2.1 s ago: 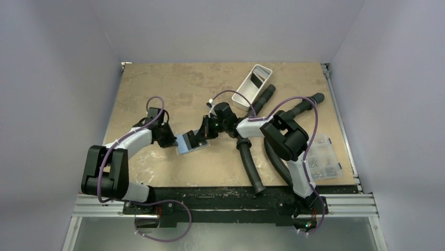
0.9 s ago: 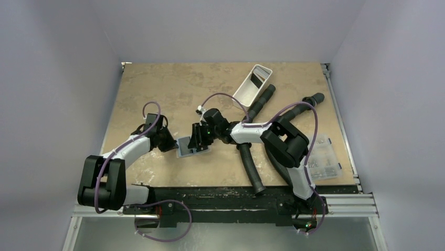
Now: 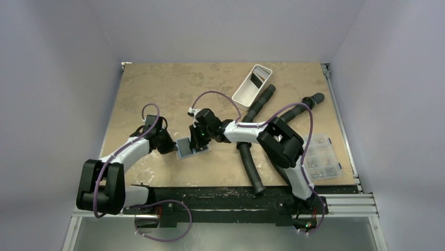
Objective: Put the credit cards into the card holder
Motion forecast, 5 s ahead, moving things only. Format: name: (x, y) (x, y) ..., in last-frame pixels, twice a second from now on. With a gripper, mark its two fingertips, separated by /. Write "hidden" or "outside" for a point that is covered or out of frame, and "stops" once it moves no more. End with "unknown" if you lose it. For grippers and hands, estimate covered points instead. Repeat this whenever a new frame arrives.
black credit card: (185, 147) (186, 147) (186, 147) (186, 147) (188, 146) (189, 146) (193, 145) (198, 144) (202, 144) stops
robot's left gripper: (176, 148)/(177, 148) (176, 149)/(181, 145) (178, 147)/(183, 143) (177, 148)/(183, 144) (179, 146)/(184, 143) (182, 142)/(187, 139) (189, 143)/(195, 140) (193, 141)/(200, 137) (191, 140)/(201, 135) (176, 127)/(189, 122) (184, 121)/(197, 121)
robot's right gripper: (191, 147)/(191, 147) (191, 146)/(191, 146) (190, 146)/(191, 146) (190, 146)/(190, 146) (190, 147)/(190, 146) (191, 146)/(191, 146) (196, 144)/(198, 144) (204, 141)/(209, 141) (207, 137)/(213, 137) (235, 89)/(249, 86) (251, 76)/(266, 68)

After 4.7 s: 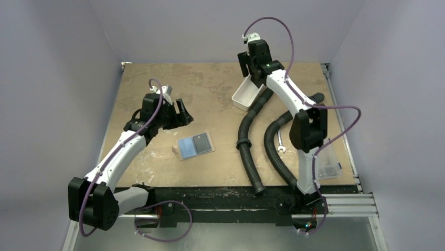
black credit card: hidden hidden hidden hidden hidden hidden hidden (257, 76) (227, 94) (209, 106) (205, 111)
robot's left gripper: (179, 121)/(192, 119) (184, 119)/(198, 119) (182, 118)/(196, 119) (182, 119)/(196, 119) (182, 119)/(197, 120) (183, 119)/(198, 120) (185, 120)/(199, 122) (188, 119)/(201, 119) (203, 125)/(208, 119) (205, 119)/(203, 115) (200, 113)/(200, 111)
robot's right gripper: (247, 70)/(264, 64) (253, 78)/(264, 71) (256, 81)/(263, 76) (258, 83)/(264, 78) (262, 75)/(263, 74) (262, 76)/(262, 76) (261, 67)/(261, 67) (261, 76)/(261, 76) (232, 93)/(233, 93) (212, 106)/(212, 106) (209, 112)/(209, 112)

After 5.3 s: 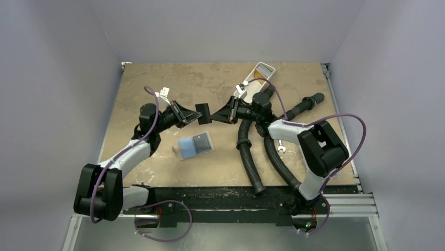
black credit card: (203, 114) (191, 142) (189, 148) (189, 147) (190, 147) (190, 147) (192, 149) (193, 145) (193, 142) stops
robot's left gripper: (200, 114)/(201, 114) (189, 145)/(190, 145) (188, 147)/(188, 147) (187, 146)/(188, 146) (188, 146)/(189, 146) (189, 147)/(189, 146) (190, 148)/(190, 148) (190, 145)/(191, 144) (190, 142)/(191, 141) stops
robot's right gripper: (210, 117)/(211, 118) (203, 135)/(204, 135) (208, 141)/(208, 141) stops

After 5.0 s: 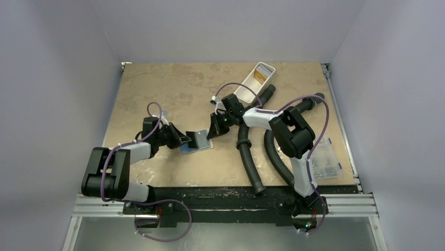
black credit card: (192, 139) (194, 140) (196, 140) (199, 141) (202, 140) (204, 140) stops
robot's left gripper: (190, 139)/(191, 139) (193, 139)/(194, 139) (190, 141)/(196, 138) (198, 141)/(204, 139) (194, 140)/(203, 136) (198, 140)/(206, 137) (196, 139)/(207, 135) (186, 120)/(199, 118) (190, 120)/(204, 121) stops
robot's right gripper: (208, 138)/(208, 138) (208, 137)/(208, 137) (208, 138)/(208, 138) (209, 137)/(209, 137) (210, 137)/(210, 137) (210, 137)/(211, 137) (211, 136)/(214, 135) (228, 93)/(243, 89) (255, 78)/(267, 71) (260, 79)/(269, 72) (259, 78)/(268, 71)

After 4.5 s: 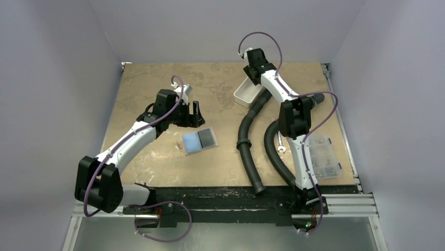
gold credit card: hidden hidden hidden hidden hidden hidden (213, 121) (205, 134) stops
robot's left gripper: (191, 120)/(204, 121) (191, 120)/(204, 122) (191, 120)/(204, 122) (191, 120)/(204, 122) (191, 121)/(204, 123) (190, 122)/(203, 123) (191, 139)/(194, 138) (190, 144)/(191, 144) stops
robot's right gripper: (260, 79)/(269, 72) (259, 78)/(268, 71) (262, 75)/(265, 73) (263, 73)/(265, 72) (266, 65)/(266, 65) (258, 69)/(258, 69) (220, 113)/(220, 113) (207, 131)/(207, 131) (206, 136)/(206, 136) (205, 137)/(205, 137) (209, 135)/(209, 135)

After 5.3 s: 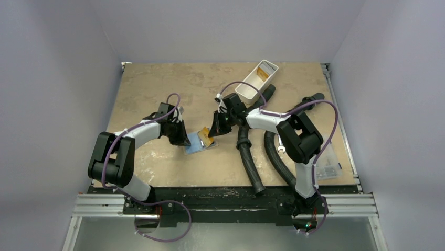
gold credit card: (207, 136) (203, 138) (201, 137) (200, 139) (200, 139) (196, 141) (195, 142) (195, 142) (198, 143) stops
robot's right gripper: (210, 135)/(210, 135) (206, 138)/(206, 138) (203, 137)/(203, 137) (202, 139)/(202, 139) (202, 138)/(205, 138) (198, 143)/(199, 143) (196, 144)/(198, 143) (199, 143)/(202, 142) (200, 143)/(201, 142) stops

